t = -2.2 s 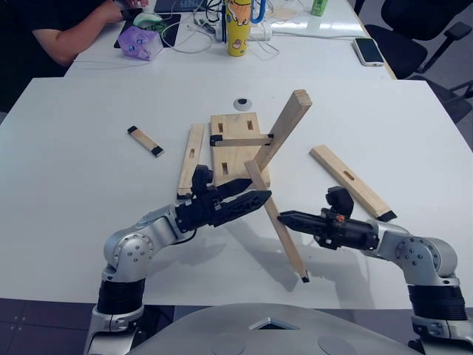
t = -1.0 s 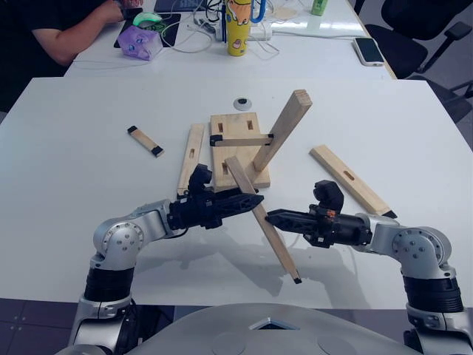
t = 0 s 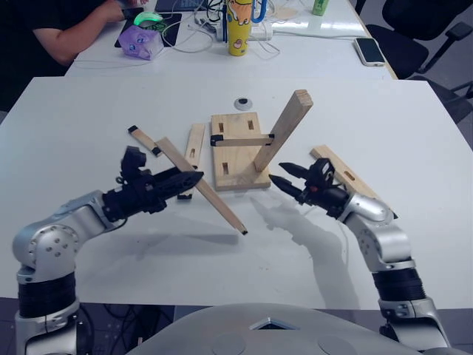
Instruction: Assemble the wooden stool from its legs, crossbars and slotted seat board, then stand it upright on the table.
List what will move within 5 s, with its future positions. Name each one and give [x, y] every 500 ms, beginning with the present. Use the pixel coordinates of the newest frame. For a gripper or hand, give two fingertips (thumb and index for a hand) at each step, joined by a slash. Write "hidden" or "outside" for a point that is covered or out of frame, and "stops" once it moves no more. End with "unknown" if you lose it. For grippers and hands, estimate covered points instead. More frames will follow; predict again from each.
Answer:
wooden stool leg: [201, 186] [178, 157] [164, 131] [175, 118] [190, 121] [209, 132] [211, 134] [212, 132] [218, 133] [223, 133] [226, 133]
wooden stool leg: [282, 132] [286, 126] [294, 117] stops
black-tipped wooden crossbar: [242, 141] [247, 137] [257, 130] [257, 130] [257, 130] [257, 130] [257, 130] [257, 130] [258, 130] stops
left gripper: [204, 174]/[194, 168] [185, 148]/[173, 142] [174, 124]/[159, 116] [189, 117]/[167, 106] [203, 120]/[184, 108] [221, 131]/[208, 117] [222, 134]/[210, 119] [222, 135]/[213, 118] [229, 136]/[218, 120] [235, 136]/[224, 121] [238, 136]/[227, 121]
right gripper: [269, 175]/[279, 163] [273, 176]/[283, 165] [290, 163]/[303, 154] [256, 170]/[260, 166] [252, 164]/[256, 162] [249, 160]/[252, 159] [248, 160]/[251, 158] [245, 161]/[248, 159] [249, 162]/[252, 160] [253, 162]/[256, 160] [241, 173]/[244, 171]

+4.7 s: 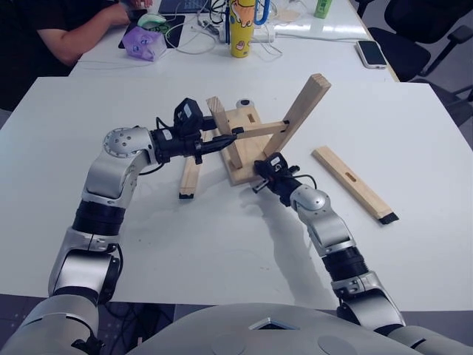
wooden stool leg: [225, 133] [227, 132] [228, 131] [230, 130] [231, 129] [231, 129] [229, 129] [226, 129] [224, 130] [224, 130] [214, 131]
black-tipped wooden crossbar: [260, 129] [262, 129] [262, 128] [265, 129] [266, 129] [267, 129] [264, 129] [262, 128] [260, 130] [260, 130] [251, 133]
left gripper: [237, 137]/[226, 121] [239, 136]/[228, 121] [239, 134]/[229, 119] [244, 133]/[231, 118] [246, 132]/[232, 118] [246, 132]/[233, 116] [245, 130]/[230, 115] [220, 155]/[197, 132] [223, 169]/[194, 155] [225, 166]/[193, 153] [216, 166]/[185, 154]
right gripper: [254, 163]/[257, 160] [232, 180]/[235, 177] [249, 77]/[253, 75] [242, 103]/[245, 102] [265, 139]/[268, 138] [255, 159]/[258, 158] [251, 159]/[254, 158] [249, 159]/[252, 158] [272, 161]/[275, 160] [283, 163]/[286, 162] [276, 167]/[279, 166]

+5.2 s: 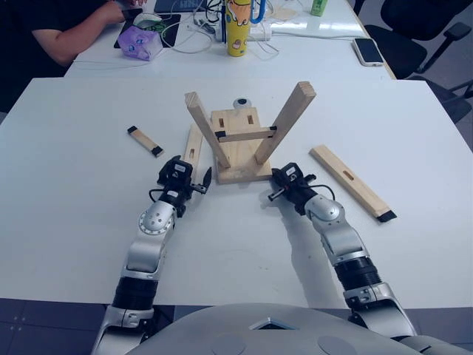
wooden stool leg: [208, 131] [206, 130] [207, 129] [208, 129] [208, 129] [209, 128] [210, 127] [212, 124] [215, 124] [215, 123] [205, 123]
left gripper: [211, 167]/[180, 155] [215, 169]/[185, 154] [216, 168]/[185, 154] [204, 155]/[173, 147] [170, 113]/[146, 113] [159, 98]/[144, 99] [156, 94]/[151, 94] [194, 110]/[191, 109] [200, 139]/[197, 137] [224, 170]/[222, 168] [233, 181]/[232, 179]
right gripper: [271, 169]/[274, 168] [269, 169]/[272, 168] [270, 170]/[273, 168] [286, 161]/[289, 160] [310, 124]/[313, 124] [315, 110]/[318, 109] [316, 106]/[318, 105] [294, 119]/[297, 117] [291, 135]/[294, 133] [285, 139]/[287, 137] [271, 141]/[271, 138]

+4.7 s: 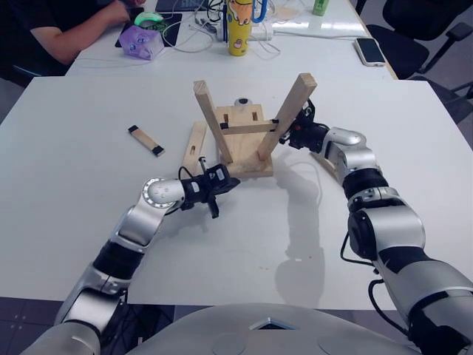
slotted wooden seat board: [243, 140] [236, 143] [238, 144] [239, 143] [240, 143] [241, 142] [233, 139] [233, 139] [235, 140] stops
wooden stool leg: [214, 123] [200, 124] [195, 111] [197, 110] [198, 109] [197, 109] [185, 100] [185, 98] [187, 99] stops
wooden stool leg: [286, 118] [273, 124] [262, 131] [262, 131] [263, 130] [261, 131] [238, 128] [235, 127] [240, 127] [246, 128] [246, 129]
wooden stool leg: [191, 158] [190, 158] [190, 158] [192, 156] [194, 155] [193, 155] [180, 147] stops
black-tipped wooden crossbar: [249, 127] [236, 130] [228, 127] [229, 126] [230, 126] [228, 126] [211, 119] [209, 118] [212, 119] [217, 120] [217, 121]
black-tipped wooden crossbar: [146, 141] [146, 141] [146, 141] [149, 140] [152, 138] [152, 138] [154, 138] stops
left gripper: [240, 182]/[239, 180] [228, 180]/[227, 178] [222, 178]/[221, 176] [224, 177]/[222, 175] [225, 176]/[223, 174] [224, 175]/[222, 173] [210, 168]/[209, 166] [209, 167]/[208, 165] [212, 168]/[210, 166] [215, 169]/[214, 167] [211, 163]/[210, 161]
right gripper: [280, 138]/[281, 135] [265, 143]/[265, 141] [256, 149]/[256, 146] [263, 139]/[264, 136] [268, 131]/[269, 128] [257, 143]/[257, 141] [252, 152]/[252, 150] [261, 137]/[262, 135] [265, 127]/[266, 125] [251, 141]/[252, 138] [252, 143]/[253, 141]
human hand on the left: [127, 9]/[131, 16] [120, 10]/[124, 15] [123, 9]/[128, 15] [129, 9]/[134, 16] [135, 9]/[138, 17] [134, 9]/[138, 17] [138, 8]/[142, 15] stops
human hand on the right: [132, 3]/[137, 6] [131, 1]/[137, 4] [131, 1]/[137, 4] [136, 2]/[142, 4] [140, 2]/[146, 4] [140, 2]/[146, 4] [144, 2]/[150, 4] stops

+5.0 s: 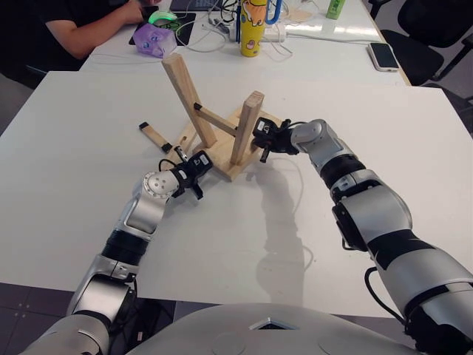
slotted wooden seat board: [238, 141] [235, 141] [232, 142] [230, 144] [230, 151] [229, 152] [229, 152] [233, 152] [246, 173] [255, 189] [255, 189]
wooden stool leg: [190, 101] [184, 101] [179, 103] [177, 104] [177, 108] [176, 108] [177, 106] [183, 101] [240, 106] [282, 111] [283, 110]
wooden stool leg: [246, 129] [241, 128] [236, 128] [228, 133] [224, 143] [222, 145] [219, 145] [215, 142] [213, 132] [214, 124] [215, 123]
wooden stool leg: [180, 146] [174, 147] stops
black-tipped wooden crossbar: [217, 121] [211, 121] [207, 121] [202, 124] [200, 131] [198, 132] [197, 129] [198, 124] [226, 124] [248, 124] [249, 124]
black-tipped wooden crossbar: [156, 137] [151, 139] [147, 141] stops
left gripper: [211, 163]/[210, 161] [211, 156]/[209, 154] [217, 154]/[215, 152] [218, 155]/[217, 153] [215, 161]/[213, 159] [203, 160]/[201, 158] [194, 162]/[193, 160] [208, 190]/[206, 188] [209, 182]/[208, 180] [209, 175]/[208, 172] [213, 178]/[211, 176]
right gripper: [252, 143]/[253, 141] [251, 149]/[251, 146] [251, 141]/[252, 139] [237, 145]/[237, 143] [225, 162]/[226, 160] [245, 153]/[246, 151] [267, 143]/[268, 140] [271, 150]/[271, 147] [255, 191]/[254, 189] [253, 204]/[252, 202] [285, 179]/[286, 177]
human hand on the left: [140, 8]/[145, 16] [133, 9]/[137, 17] [127, 9]/[130, 17] [126, 14]/[131, 12] [128, 16]/[132, 8] [123, 19]/[127, 11] [122, 20]/[125, 12] [140, 10]/[141, 3] outside outside outside
human hand on the right: [146, 2]/[152, 4] [139, 1]/[145, 4] [133, 2]/[139, 5] [130, 2]/[135, 4] [128, 3]/[133, 5] outside outside outside outside [129, 2]/[136, 4] [129, 1]/[136, 4]

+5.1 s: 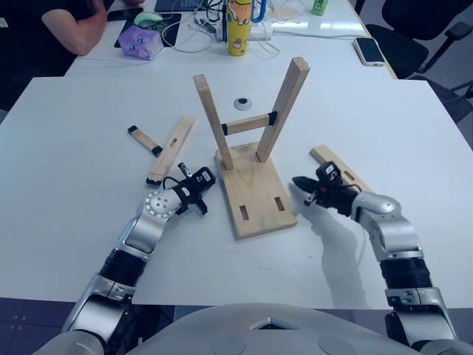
slotted wooden seat board: [255, 189] [251, 186] [245, 183] stops
wooden stool leg: [214, 123] [217, 118] [215, 112] stops
black-tipped wooden crossbar: [146, 141] [146, 141] [146, 141] hidden hidden hidden [146, 141] [140, 150] [135, 158] stops
left gripper: [214, 178]/[213, 176] [221, 174]/[220, 172] [218, 168]/[217, 166] [177, 129]/[174, 127] [169, 133]/[163, 133] [162, 137]/[152, 139] [154, 141]/[140, 145] [150, 151]/[134, 155] [145, 159]/[128, 164] [143, 161]/[126, 164] [140, 163]/[124, 165]
right gripper: [292, 180]/[293, 177] [279, 186]/[279, 184] [272, 183]/[273, 180] [273, 167]/[275, 165] [269, 168]/[271, 166] [265, 169]/[266, 167] [260, 170]/[262, 168] [261, 171]/[262, 169] [261, 171]/[263, 169] [262, 169]/[263, 167] [262, 166]/[264, 164]

